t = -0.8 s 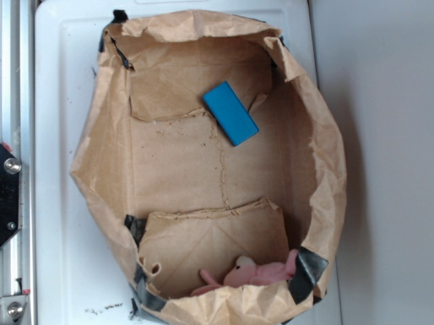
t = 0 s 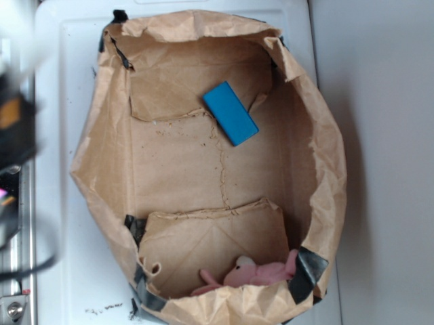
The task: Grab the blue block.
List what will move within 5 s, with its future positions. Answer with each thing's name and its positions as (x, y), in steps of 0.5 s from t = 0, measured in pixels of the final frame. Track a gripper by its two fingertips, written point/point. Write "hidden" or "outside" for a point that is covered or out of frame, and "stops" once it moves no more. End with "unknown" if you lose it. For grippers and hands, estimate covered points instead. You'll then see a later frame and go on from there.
black robot gripper: outside (113, 187)/(177, 101) (175, 175)/(248, 114) (199, 177)/(274, 123) (196, 174)/(270, 120) (193, 170)/(267, 116) (192, 169)/(266, 116) (192, 169)/(266, 116) (192, 169)/(266, 116) (202, 170)/(271, 117) (214, 166)/(276, 113)

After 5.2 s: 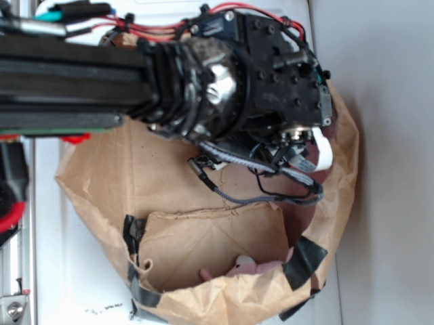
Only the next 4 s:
blue block: hidden hidden hidden hidden hidden (208, 117) (174, 127) (185, 157) (174, 172)
black robot gripper: (215, 161)/(275, 108) (216, 157)/(273, 105) (218, 154)/(272, 101) (219, 150)/(270, 97) (219, 143)/(252, 102) (214, 138)/(227, 107) (191, 146)/(193, 108) (214, 174)/(204, 130) (201, 191)/(189, 143)

